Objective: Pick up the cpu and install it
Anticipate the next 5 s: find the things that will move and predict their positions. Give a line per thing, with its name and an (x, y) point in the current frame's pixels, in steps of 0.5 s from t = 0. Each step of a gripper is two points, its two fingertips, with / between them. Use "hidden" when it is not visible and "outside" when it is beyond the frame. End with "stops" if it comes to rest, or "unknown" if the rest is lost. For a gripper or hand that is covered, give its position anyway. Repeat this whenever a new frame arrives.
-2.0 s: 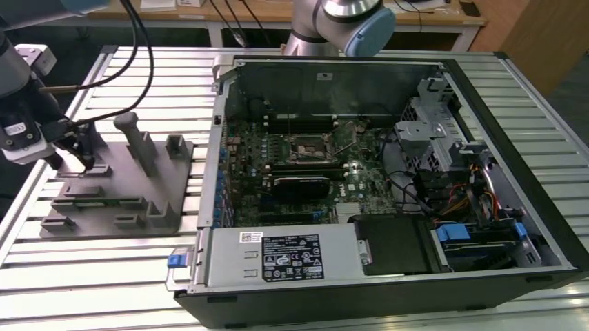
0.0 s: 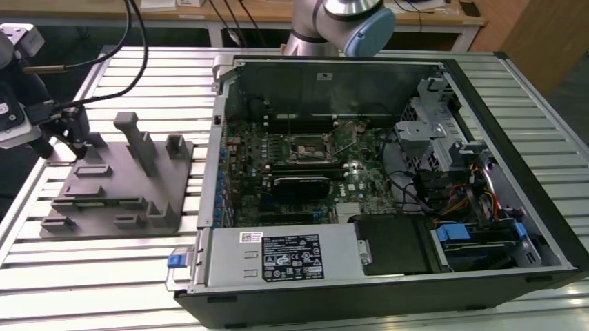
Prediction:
square silver CPU: (62, 154) (57, 149) (53, 144) (49, 139) (44, 134) (40, 130) (36, 125) (31, 120) (27, 116) (23, 111) (19, 106)
gripper: (88, 160)/(60, 160) (84, 156)/(56, 156) (81, 150)/(51, 151) (77, 146)/(47, 146) (74, 142)/(44, 142) (71, 138)/(40, 138) (67, 134)/(36, 133) (64, 129)/(32, 129) (60, 125)/(28, 124) (57, 120)/(24, 120) (54, 116)/(20, 116)

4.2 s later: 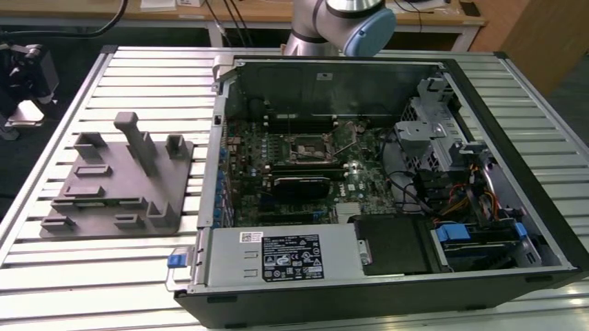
square silver CPU: (26, 114) (22, 109) (18, 104) (14, 98) (10, 93) (5, 88) (3, 83) (1, 79) (1, 76) (9, 76) (16, 76)
gripper: (59, 123)/(26, 123) (56, 119)/(23, 119) (52, 114)/(18, 114) (48, 109)/(14, 109) (44, 104)/(9, 104) (40, 99)/(5, 99) (37, 94)/(1, 94) (33, 89)/outside (33, 89)/outside (38, 89)/(1, 88) (48, 89)/(12, 88)

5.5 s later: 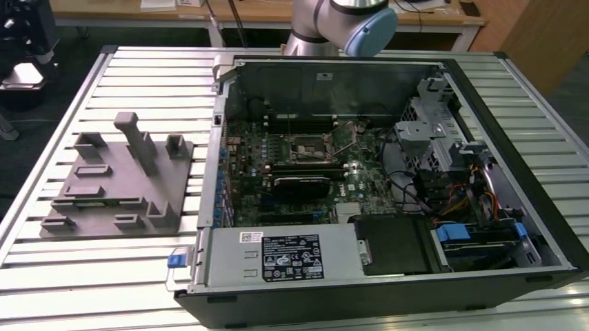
square silver CPU: (24, 76) (36, 76) (48, 76) (61, 76) (72, 76) (83, 76) (94, 76) (106, 76) (118, 75) (129, 75) (142, 75)
gripper: (59, 89)/(23, 88) (71, 89)/(35, 88) (82, 89)/(46, 88) (93, 89)/(57, 88) (103, 89)/(68, 88) (114, 88)/(79, 88) (124, 88)/(89, 88) (136, 88)/(101, 88) (146, 88)/(111, 88) (156, 88)/(122, 88) (167, 88)/(133, 88)

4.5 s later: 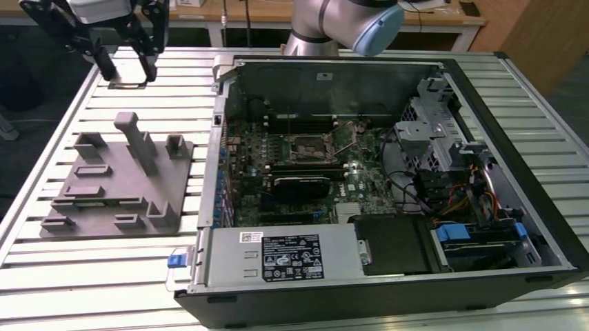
square silver CPU: (129, 75) (142, 75) (154, 75) (167, 75) (181, 75) (194, 75) (205, 75) (219, 75) (233, 75) (247, 74) (262, 74)
gripper: (156, 88)/(122, 88) (167, 88)/(133, 88) (180, 88)/(146, 87) (192, 88)/(158, 87) (204, 88)/(170, 87) (216, 88)/(182, 87) (228, 88)/(194, 87) (241, 88)/(208, 87) (255, 88)/(222, 87) (268, 88)/(235, 87) (281, 88)/(249, 87)

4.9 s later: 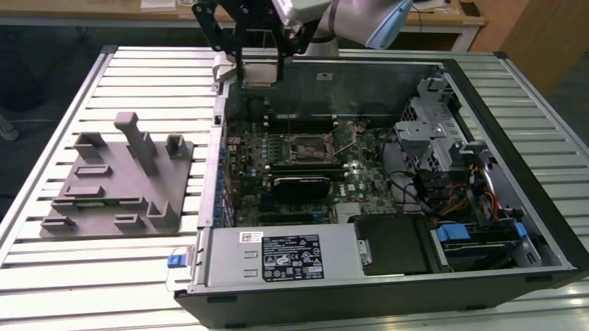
square silver CPU: (260, 74) (274, 74) (288, 74) (303, 74) (309, 77) (313, 81) (314, 86) (316, 91) (318, 96) (322, 101) (326, 105)
gripper: (279, 88)/(246, 87) (292, 88)/(260, 87) (305, 87)/(273, 87) (319, 87)/(288, 86) (327, 89)/(296, 88) (327, 93)/(296, 93) (326, 98)/(296, 98) (327, 103)/(298, 102) (332, 108)/(303, 107) (339, 112)/(310, 111) (343, 116)/(315, 115)

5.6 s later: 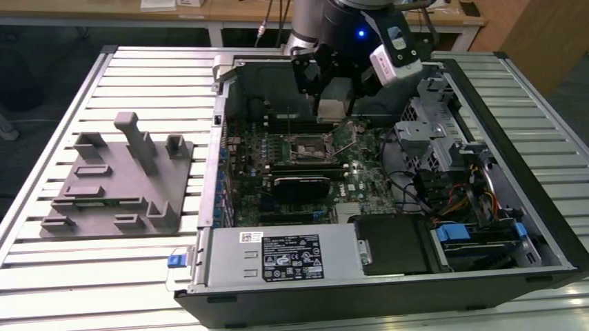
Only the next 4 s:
square silver CPU: (331, 110) (330, 113) (330, 116) (329, 119) (328, 122) (326, 125) (324, 126) stops
gripper: (343, 120)/(316, 119) (342, 123)/(315, 122) (342, 125)/(316, 125) (341, 129)/(315, 128) (339, 131)/(314, 131) (337, 132)/(312, 132) (335, 134)/(310, 134) (333, 136)/(309, 136) (330, 136)/(306, 136)

